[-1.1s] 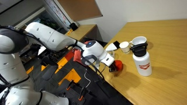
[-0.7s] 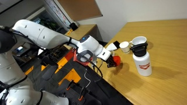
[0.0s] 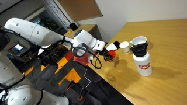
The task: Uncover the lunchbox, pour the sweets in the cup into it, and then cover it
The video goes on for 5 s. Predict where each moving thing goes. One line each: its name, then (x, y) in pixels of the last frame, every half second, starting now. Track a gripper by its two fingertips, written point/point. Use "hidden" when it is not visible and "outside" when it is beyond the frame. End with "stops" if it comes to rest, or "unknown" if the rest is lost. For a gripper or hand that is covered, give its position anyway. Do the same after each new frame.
red lunchbox lid: (110, 55) (107, 53) (105, 52) (105, 52) (105, 52) (106, 52) (107, 52) (108, 53) stops
gripper: (112, 59)/(111, 57) (109, 55)/(108, 53) (107, 54)/(106, 52) (107, 54)/(106, 53) (107, 54)/(106, 53) (108, 54)/(107, 52) (109, 55)/(108, 53) (110, 55)/(109, 54) stops

